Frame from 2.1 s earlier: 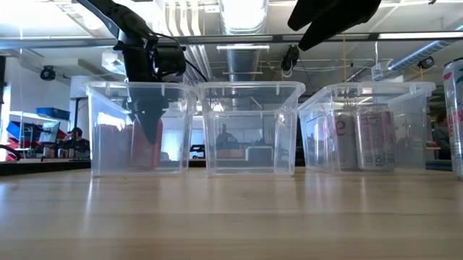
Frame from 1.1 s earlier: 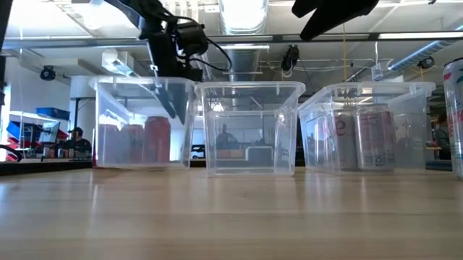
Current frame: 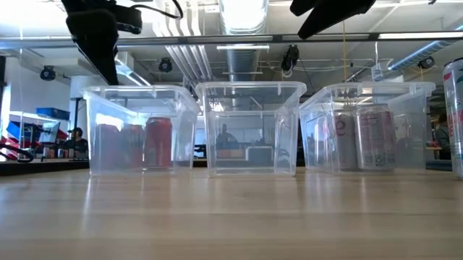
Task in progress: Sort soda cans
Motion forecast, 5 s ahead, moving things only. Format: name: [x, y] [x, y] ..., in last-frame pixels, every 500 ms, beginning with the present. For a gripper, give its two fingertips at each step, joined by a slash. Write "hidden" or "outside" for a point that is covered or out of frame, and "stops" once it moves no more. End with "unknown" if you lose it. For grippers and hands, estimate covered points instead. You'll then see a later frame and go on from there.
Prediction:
left gripper: [116, 88]/[119, 90] [119, 91]/[123, 92] [126, 105]/[130, 104] [140, 101]/[145, 100] [98, 53]/[102, 52] [20, 72]/[25, 72] [0, 116]/[0, 113] [0, 134]/[0, 130] [0, 148]/[0, 141] [0, 88]/[4, 83] [10, 45]/[17, 42]
right gripper: [294, 14]/[302, 38] [292, 20]/[300, 41] [288, 32]/[297, 49] [288, 33]/[297, 49] [290, 38]/[298, 51] [289, 38]/[297, 52] [287, 35]/[297, 51] [288, 35]/[297, 51] [295, 37]/[302, 54] [298, 38]/[303, 55] [300, 39]/[304, 56]

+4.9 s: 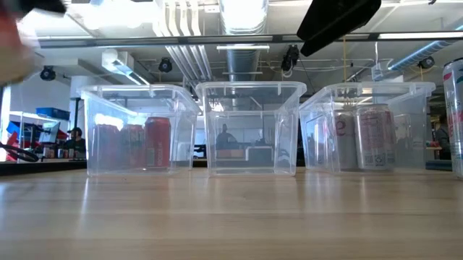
clear plastic bin: [140, 130] [140, 130] [140, 130] [136, 130] [126, 129] [139, 128] [139, 128] [138, 127] [134, 124] [136, 129] [136, 129]
orange Fanta can: [6, 45] [53, 70] [101, 95] [126, 117] [118, 134] [138, 142] stops
left gripper: [0, 40]/[7, 36] [49, 67]/[56, 64] [98, 94]/[104, 92] [124, 116]/[131, 115] [116, 130]/[124, 130] [135, 131]/[145, 130] [138, 94]/[150, 95] [153, 97]/[166, 98] [142, 115]/[158, 116] [121, 96]/[134, 97] [95, 95]/[102, 95]
right gripper: [300, 39]/[304, 56] [303, 40]/[305, 57] [307, 41]/[307, 58] [310, 42]/[308, 59] [311, 43]/[307, 58] [310, 43]/[307, 58] [313, 43]/[310, 60] [308, 45]/[306, 61] [312, 55]/[308, 66] stops

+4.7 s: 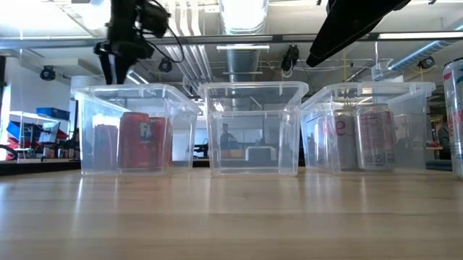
left gripper: [110, 86]/[119, 86] [85, 102]/[90, 100] [74, 111]/[77, 109] [85, 98]/[89, 97] [106, 87]/[124, 87] [109, 91]/[131, 91] [106, 100]/[129, 99] [103, 108]/[127, 107] [107, 110]/[124, 110] [112, 113]/[123, 113] [123, 108]/[132, 108]
right gripper: [312, 55]/[308, 66] [311, 55]/[308, 66] [311, 55]/[308, 66] [310, 54]/[308, 66] [307, 49]/[306, 64] [311, 55]/[310, 69] [317, 65]/[316, 77] [324, 74]/[322, 84] [306, 46]/[303, 60] [274, 20]/[273, 29] [240, 7]/[249, 15]

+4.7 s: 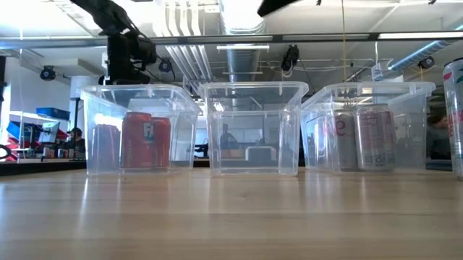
orange soda can: [109, 147] [109, 147] [109, 147] [119, 144] [126, 142] hidden hidden hidden hidden hidden hidden
left gripper: [114, 114]/[123, 114] [128, 105]/[138, 105] [110, 125]/[128, 126] [110, 128]/[126, 129] [112, 131]/[123, 132] [112, 130]/[121, 132] [113, 130]/[122, 132] [119, 127]/[129, 129] [112, 123]/[123, 126] [108, 123]/[118, 126] [110, 126]/[119, 128]
right gripper: [259, 12]/[260, 17] [227, 4]/[241, 14] [231, 9]/[244, 15] [252, 29]/[258, 33] [270, 44]/[274, 46] [280, 53]/[284, 55] [281, 55]/[287, 60] [290, 46]/[295, 50] [301, 50]/[307, 53] [306, 55]/[312, 60] [305, 56]/[312, 61]

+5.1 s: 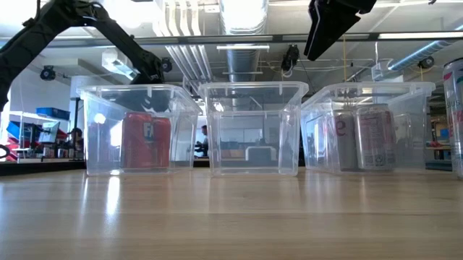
left gripper: [110, 126]/[119, 129] [111, 127]/[120, 129] [112, 128]/[121, 130] [113, 129]/[123, 131] [120, 129]/[130, 131] [126, 124]/[140, 126] [108, 120]/[142, 125] [108, 124]/[145, 129] [113, 124]/[150, 128] [128, 120]/[156, 121] [127, 127]/[155, 129]
right gripper: [305, 56]/[312, 61] [308, 46]/[315, 50] [312, 36]/[319, 39] [316, 29]/[322, 31] [318, 34]/[323, 37] [320, 41]/[328, 46] [320, 43]/[329, 49] [321, 44]/[331, 51] [323, 42]/[333, 49] stops

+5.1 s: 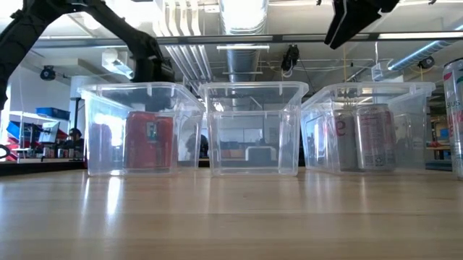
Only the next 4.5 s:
orange soda can: hidden hidden hidden hidden [150, 116] [164, 71] [170, 48] [169, 62] [170, 86] [173, 115]
left gripper: [127, 129]/[155, 130] [129, 139]/[156, 139] [134, 139]/[155, 139] [136, 139]/[155, 139] [137, 122]/[157, 121] [157, 68]/[170, 64] [166, 46]/[174, 40] [166, 60]/[173, 54] [170, 84]/[175, 79] [169, 114]/[176, 110]
right gripper: [326, 43]/[333, 49] [326, 44]/[335, 50] [326, 44]/[335, 50] [325, 44]/[334, 49] [325, 41]/[334, 47] [318, 33]/[325, 38] [314, 28]/[318, 32] [314, 29]/[319, 32] [318, 40]/[322, 44] [321, 50]/[328, 53]

